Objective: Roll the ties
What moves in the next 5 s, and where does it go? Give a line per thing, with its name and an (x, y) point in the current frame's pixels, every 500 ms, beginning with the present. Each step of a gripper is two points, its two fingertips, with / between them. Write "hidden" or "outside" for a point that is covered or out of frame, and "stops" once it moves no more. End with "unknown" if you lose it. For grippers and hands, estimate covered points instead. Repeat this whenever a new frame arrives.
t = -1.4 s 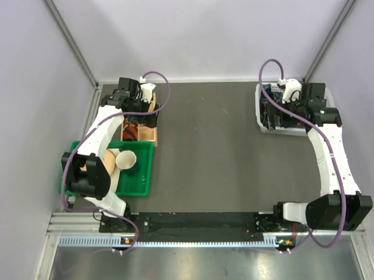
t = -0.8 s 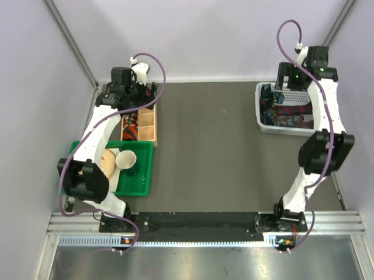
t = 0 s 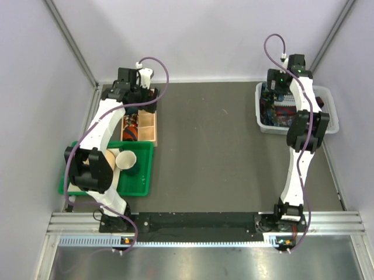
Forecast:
blue floral tie: (269, 106) (269, 106) (269, 105) (270, 103) (280, 90) (285, 102) (268, 135) (245, 140) (277, 141) (271, 164) (262, 172)
robot's left gripper: (137, 103)/(156, 108) (137, 106)/(155, 112) (139, 108)/(157, 114) (140, 107)/(157, 114) (143, 108)/(159, 116) (151, 109)/(166, 118) (156, 115)/(168, 127) (170, 134)/(176, 150) (202, 141)/(204, 159) (209, 153)/(209, 170) (211, 163)/(211, 181)
robot's right gripper: (267, 92)/(283, 94) (262, 89)/(278, 91) (262, 93)/(277, 95) (272, 93)/(272, 93) (293, 69)/(293, 69) (305, 75)/(305, 75) (284, 108)/(284, 108) (254, 118)/(254, 118) (294, 123)/(294, 123) (281, 152)/(281, 152) (267, 158)/(267, 158)

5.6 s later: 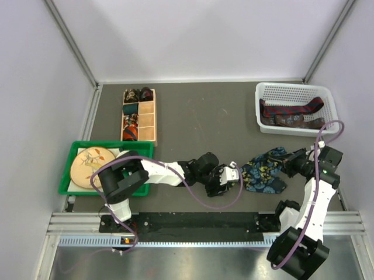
blue floral tie: (261, 172) (254, 174) (238, 174) (223, 174) (222, 174) (222, 174) (232, 170) (235, 163) (237, 160) stops
robot's left gripper: (223, 182)/(224, 194) (210, 180)/(210, 180) (173, 172)/(173, 172) (154, 175)/(154, 175) (155, 175)/(155, 175) (155, 176)/(155, 176) (157, 174)/(157, 174) (156, 161)/(156, 161) (164, 149)/(164, 149) (159, 153)/(158, 158) (187, 142)/(186, 159)
robot's right gripper: (271, 158)/(271, 158) (262, 163)/(262, 163) (232, 166)/(240, 168) (252, 155)/(262, 151) (256, 175)/(263, 167) (259, 180)/(261, 176) (278, 172)/(278, 172) (300, 159)/(300, 159) (306, 161)/(306, 161) (309, 161)/(309, 161) (309, 159)/(309, 159)

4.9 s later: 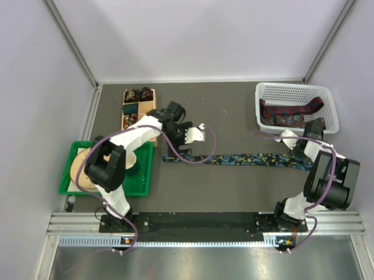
blue floral tie: (238, 160) (243, 159) (249, 157) (262, 158) (269, 158) stops
robot's left gripper: (181, 140)/(180, 157) (202, 151)/(201, 164) (199, 154)/(198, 166) (200, 151)/(199, 168) (185, 120)/(193, 140) (168, 104)/(185, 119) (184, 120)/(194, 139) (175, 153)/(179, 170) (182, 155)/(186, 170) (189, 154)/(190, 165) (190, 157)/(190, 166)
robot's right gripper: (309, 159)/(309, 159) (312, 159)/(312, 159) (315, 153)/(315, 153) (325, 156)/(325, 156) (331, 156)/(333, 153) (331, 121)/(354, 107) (243, 127)/(257, 115) (226, 150)/(237, 149) (218, 151)/(221, 152) (209, 156)/(210, 156) (203, 158)/(205, 158)

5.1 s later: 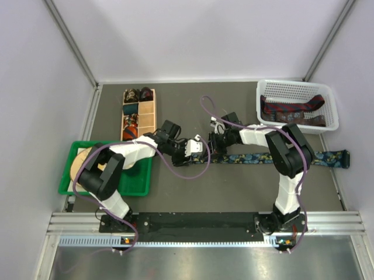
robot's left gripper: (190, 156)/(190, 165) (193, 157)/(193, 161) (206, 156)/(206, 160) (203, 157)/(203, 160) (204, 157)/(204, 160) (203, 157)/(203, 160) (204, 156)/(204, 158) (204, 156)/(204, 158) (206, 156)/(206, 158) (204, 156)/(204, 158) (204, 153)/(204, 155)

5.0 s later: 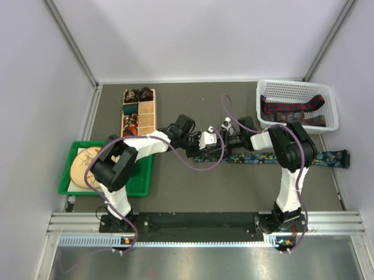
robot's left gripper: (204, 153)/(204, 155) (204, 153)/(205, 155) (204, 153)/(204, 155) (200, 148)/(202, 159) (203, 149)/(204, 162) (206, 156)/(206, 161) (206, 157)/(206, 160) (198, 150)/(199, 161) (201, 154)/(201, 160) (213, 152)/(213, 157) (213, 155)/(213, 159)
robot's right gripper: (207, 152)/(208, 154) (205, 152)/(206, 154) (204, 152)/(204, 152) (207, 156)/(207, 156) (211, 155)/(211, 155) (212, 157)/(212, 157) (211, 156)/(211, 156) (214, 157)/(214, 157) stops

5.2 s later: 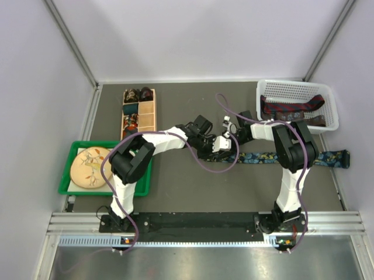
robot's left gripper: (212, 155)/(212, 159) (212, 155)/(212, 159) (212, 155)/(212, 159) (212, 155)/(212, 159) (203, 148)/(204, 162) (211, 152)/(211, 163) (217, 153)/(218, 159) (216, 149)/(217, 160) (215, 150)/(216, 164) stops
robot's right gripper: (215, 157)/(215, 157) (216, 150)/(218, 151) (215, 153)/(218, 155) (215, 156)/(215, 156) (221, 158)/(221, 158) stops

